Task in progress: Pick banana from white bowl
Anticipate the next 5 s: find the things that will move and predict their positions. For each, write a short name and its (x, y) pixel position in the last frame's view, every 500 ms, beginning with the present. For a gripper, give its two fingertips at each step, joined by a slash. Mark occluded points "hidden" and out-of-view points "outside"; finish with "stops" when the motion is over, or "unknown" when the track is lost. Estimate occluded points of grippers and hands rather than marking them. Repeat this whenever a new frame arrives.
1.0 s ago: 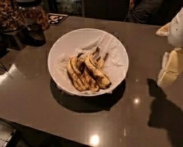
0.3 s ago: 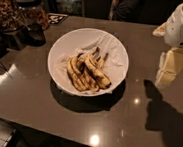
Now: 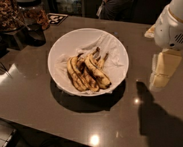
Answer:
robot gripper: (155, 89)/(146, 35) (148, 95)/(134, 38) (138, 91)/(127, 35) (130, 88)/(123, 36) (122, 85)/(118, 37) (112, 84)/(112, 40) (107, 84)/(109, 42) (104, 83)/(107, 44) (101, 84)/(104, 47) (101, 82)/(103, 53) (101, 81)/(102, 55)

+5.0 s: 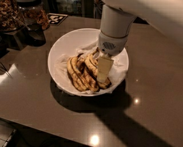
spotted ripe banana: (97, 70) (97, 70) (97, 70) (97, 69) (97, 67) (95, 65) (94, 62) (95, 60) (98, 56) (106, 55) (113, 57)
robot gripper: (101, 81)/(102, 55) (99, 82)/(100, 56) (96, 83)/(98, 58) (95, 80)/(97, 60) (96, 78)/(98, 64) (96, 76)/(98, 63) (96, 73)/(98, 61) (99, 71)/(99, 58) (104, 66)/(102, 53) (113, 66)/(110, 52) (120, 68)/(116, 53)

